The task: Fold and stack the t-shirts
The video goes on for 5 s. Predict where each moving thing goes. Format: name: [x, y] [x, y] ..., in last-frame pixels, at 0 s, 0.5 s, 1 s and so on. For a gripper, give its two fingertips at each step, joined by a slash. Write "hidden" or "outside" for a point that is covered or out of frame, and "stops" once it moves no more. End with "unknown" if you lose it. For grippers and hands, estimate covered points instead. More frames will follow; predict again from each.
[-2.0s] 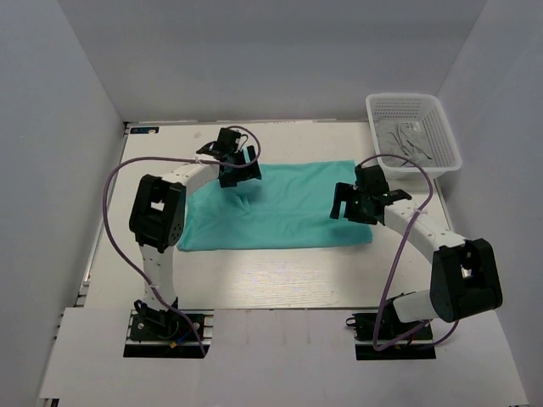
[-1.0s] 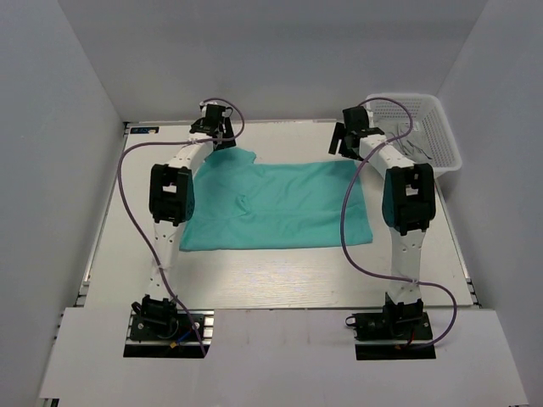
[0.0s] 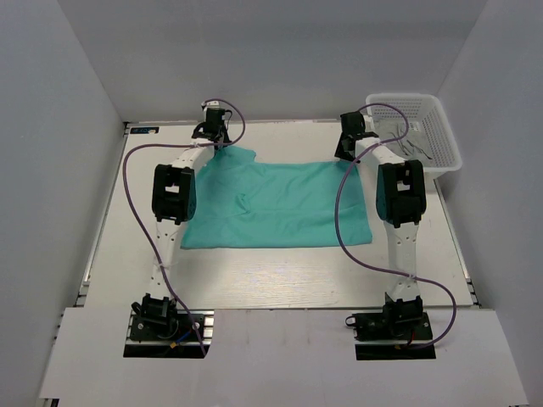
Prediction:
teal t-shirt: [271, 203] [271, 203] [271, 203] [271, 203] [273, 206] [275, 214] [276, 219] stops
robot's left gripper: [222, 142]/[222, 142] [218, 152]/[218, 152] [217, 147]/[217, 147] [217, 149]/[217, 149] [211, 157]/[211, 157] [200, 177]/[200, 177] [198, 215]/[198, 215] [181, 226]/[204, 210] [221, 208]/[242, 197] [241, 231]/[263, 225] [210, 221]/[234, 210]
robot's right gripper: [342, 156]/[353, 159] [349, 161]/[349, 161] [343, 156]/[360, 161] [348, 164]/[349, 164] [350, 168]/[350, 168] [352, 173]/[352, 173] [354, 190]/[354, 190] [353, 182]/[377, 192] [323, 190]/[344, 196] [340, 199]/[362, 208] [336, 186]/[360, 192]

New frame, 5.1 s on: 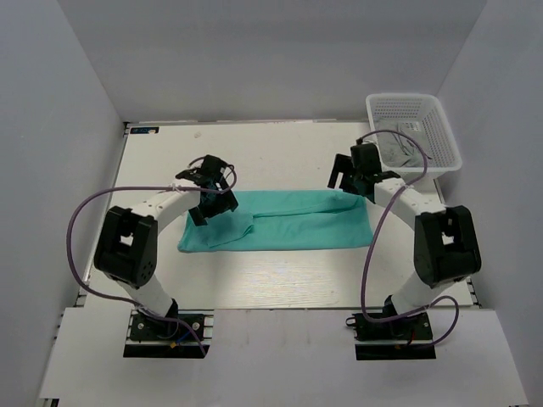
teal t-shirt: [276, 220] [284, 215] [292, 210] [292, 207] [288, 200] [288, 199] [288, 199] [288, 199] [287, 200] stops
robot's left gripper: [208, 223]/[231, 211] [221, 199]/[244, 189] [289, 148]/[305, 143] [278, 142]/[297, 136] [263, 127]/[284, 123] [236, 195]/[259, 191] [234, 230]/[256, 225] [248, 256]/[271, 256] [265, 266]/[278, 268] [265, 270]/[283, 271] [255, 274]/[274, 276]
robot's right gripper: [332, 183]/[355, 189] [319, 216]/[341, 220] [291, 282]/[308, 275] [289, 290]/[308, 281] [301, 259]/[324, 252] [283, 254]/[305, 246] [282, 267]/[302, 259] [306, 243]/[331, 240] [316, 264]/[329, 265] [314, 269]/[320, 269] [316, 270]/[322, 271]

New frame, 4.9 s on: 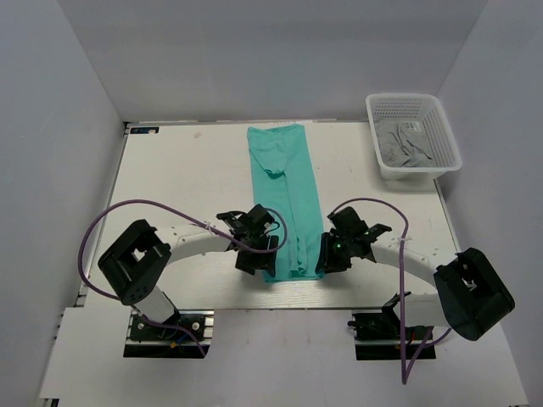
teal t-shirt: [288, 203] [288, 204] [286, 214] [285, 194] [286, 181] [286, 176] [285, 173] [285, 172] [283, 169] stops
robot's left gripper: [255, 273]/[274, 275] [268, 280]/[268, 280] [258, 289]/[258, 289] [266, 249]/[266, 249] [260, 193]/[260, 193] [257, 184]/[257, 184] [244, 172]/[268, 169] [246, 173]/[271, 170] [262, 177]/[285, 175] [254, 172]/[278, 170] [243, 202]/[267, 199]
robot's right gripper: [316, 270]/[322, 271] [318, 272]/[320, 272] [317, 282]/[317, 282] [308, 245]/[308, 245] [310, 193]/[310, 193] [308, 180]/[308, 180] [299, 163]/[312, 166] [299, 169]/[319, 171] [291, 172]/[309, 172] [296, 170]/[315, 168] [305, 199]/[326, 201]

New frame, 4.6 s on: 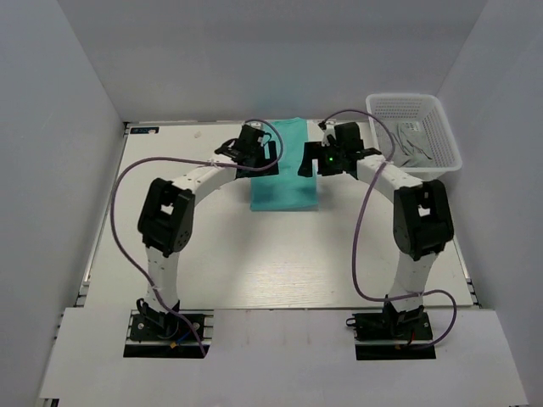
teal t-shirt: [283, 166] [283, 166] [284, 167] [289, 190] [290, 218] [284, 218] [284, 194] [287, 168] [288, 165] [287, 180] [293, 236]
robot's left gripper: [251, 173]/[275, 171] [243, 205]/[267, 202] [257, 205]/[259, 205] [256, 227]/[256, 227] [262, 245]/[262, 245] [257, 226]/[257, 226] [256, 186]/[256, 186] [251, 146]/[273, 138] [272, 147]/[293, 142] [267, 174]/[287, 169] [254, 243]/[277, 243]
robot's right gripper: [299, 172]/[319, 170] [305, 201]/[326, 203] [312, 206]/[313, 206] [315, 230]/[315, 230] [319, 258]/[319, 258] [312, 246]/[312, 246] [308, 210]/[308, 210] [313, 146]/[325, 155] [297, 144]/[314, 148] [295, 178]/[312, 179] [306, 250]/[324, 244]

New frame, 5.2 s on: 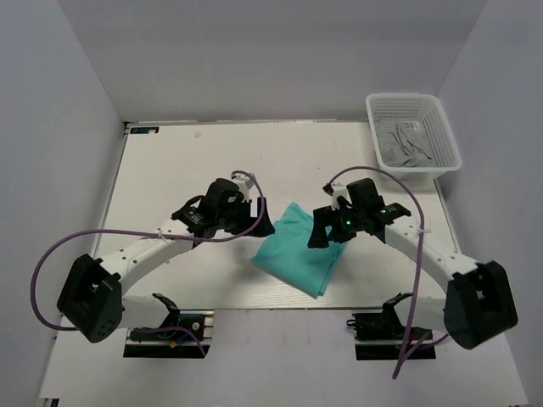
teal t-shirt: [300, 250] [300, 250] [296, 250] [290, 250] [289, 243] [284, 247] [279, 243] [281, 230] [285, 225] [286, 222] [290, 225]
robot's left gripper: [251, 228]/[274, 230] [270, 224]/[284, 227] [276, 227]/[276, 227] [267, 227]/[267, 227] [261, 227]/[261, 227] [259, 228]/[259, 228] [244, 210]/[244, 210] [236, 189]/[260, 184] [256, 187]/[280, 186] [265, 197]/[287, 198] [253, 214]/[275, 213]
robot's right gripper: [308, 245]/[327, 239] [320, 243]/[341, 244] [325, 246]/[337, 247] [323, 242]/[323, 242] [323, 236]/[323, 236] [319, 242]/[319, 242] [314, 231]/[314, 231] [313, 204]/[329, 209] [309, 197]/[326, 199] [303, 200]/[319, 204] [311, 210]/[331, 210]

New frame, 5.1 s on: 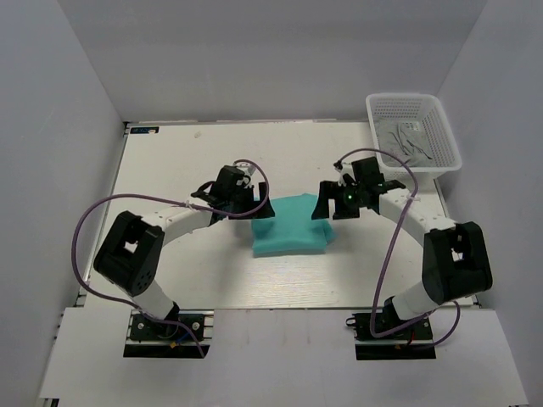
robot's right gripper: [312, 217]/[332, 217] [309, 233]/[328, 234] [310, 233]/[320, 233] [307, 229]/[307, 229] [301, 223]/[301, 223] [312, 235]/[314, 235] [310, 229]/[328, 229] [308, 225]/[325, 227] [308, 223]/[308, 223] [310, 224]/[310, 224] [314, 230]/[314, 230]

